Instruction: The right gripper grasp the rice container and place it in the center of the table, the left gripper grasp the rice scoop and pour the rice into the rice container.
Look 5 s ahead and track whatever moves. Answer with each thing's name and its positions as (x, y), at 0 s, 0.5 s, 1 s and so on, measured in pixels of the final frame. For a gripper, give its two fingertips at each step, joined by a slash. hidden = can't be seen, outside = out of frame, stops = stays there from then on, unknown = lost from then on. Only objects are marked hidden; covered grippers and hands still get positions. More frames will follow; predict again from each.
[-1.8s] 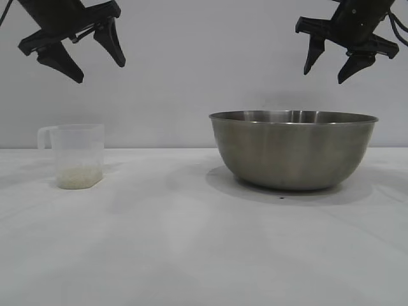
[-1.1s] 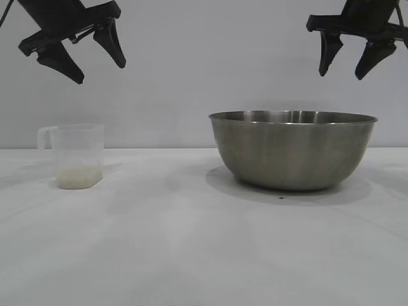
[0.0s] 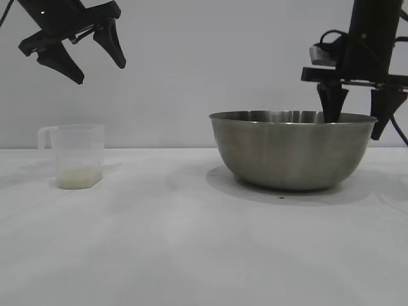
stainless steel bowl: (293, 149) (288, 148) (282, 145) (261, 148) (238, 151) (219, 154) stops
right gripper: (331, 136)/(375, 139) (347, 147)/(361, 149) (346, 145)/(353, 147) (328, 141)/(338, 144) (307, 138)/(320, 141) (283, 136)/(311, 139) (285, 116)/(338, 120) (303, 53)/(356, 57) outside outside outside

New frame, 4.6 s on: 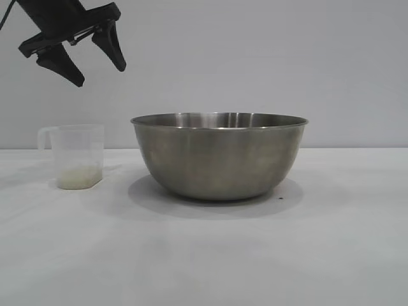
left gripper: (81, 85)/(123, 71) (81, 86)/(123, 71) (81, 87)/(123, 71) (81, 87)/(123, 72) (79, 87)/(121, 73) (76, 89)/(118, 76) (68, 96)/(110, 86) (27, 50)/(73, 47) (0, 29)/(34, 27) (0, 20)/(3, 17) outside

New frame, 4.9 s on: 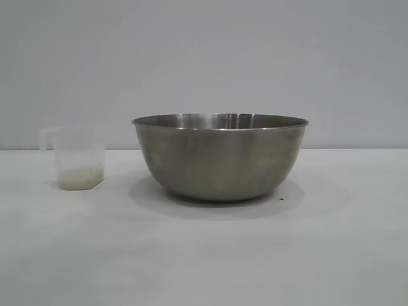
clear plastic measuring cup with rice: (76, 156) (76, 156) (76, 156) (76, 156) (76, 156) (76, 156) (76, 156) (76, 156) (76, 156) (85, 156) (89, 152)
left gripper: outside outside outside outside (3, 145)/(0, 135) (12, 143)/(8, 131) (31, 140)/(23, 124) (36, 140)/(38, 123) (45, 141)/(51, 127) (61, 142)/(68, 132) (78, 135)/(81, 132)

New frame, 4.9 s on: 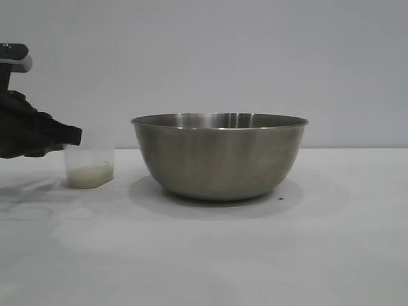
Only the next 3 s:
clear plastic measuring cup with rice: (89, 156) (91, 133) (105, 101) (138, 57) (172, 50) (194, 53) (203, 52)
left gripper: (78, 138)/(81, 136) (81, 115)/(84, 112) (94, 84)/(96, 82) (119, 43)/(121, 40) (156, 25)/(160, 22) (188, 20)/(191, 15) (207, 20)/(211, 13)

